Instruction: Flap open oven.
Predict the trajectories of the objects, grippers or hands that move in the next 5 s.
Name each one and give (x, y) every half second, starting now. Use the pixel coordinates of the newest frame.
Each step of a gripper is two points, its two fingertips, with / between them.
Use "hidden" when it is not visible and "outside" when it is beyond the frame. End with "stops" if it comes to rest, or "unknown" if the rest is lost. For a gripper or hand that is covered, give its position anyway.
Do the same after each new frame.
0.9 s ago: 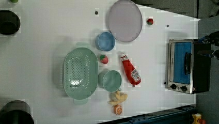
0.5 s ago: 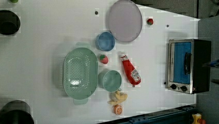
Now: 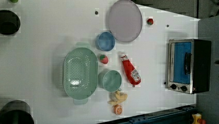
blue oven door with black handle: (182, 63) (182, 63) (182, 63) (182, 63) (182, 63) (182, 63) (182, 63) (181, 63) (176, 63) (171, 63) (167, 62)
robot gripper: (218, 76)/(215, 63) (203, 74)/(202, 71) (206, 73)/(205, 70) (205, 67)/(205, 65) (198, 67)/(198, 65) (191, 67)/(191, 65) (187, 67)/(187, 65) (184, 66)/(184, 64) (174, 64)/(174, 62) (163, 62)/(163, 60) (155, 61)/(155, 59)

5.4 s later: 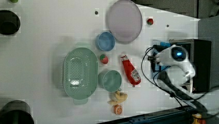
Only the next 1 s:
robot gripper: (148, 59)/(148, 57) (175, 52)/(177, 48) (202, 61)/(199, 58)

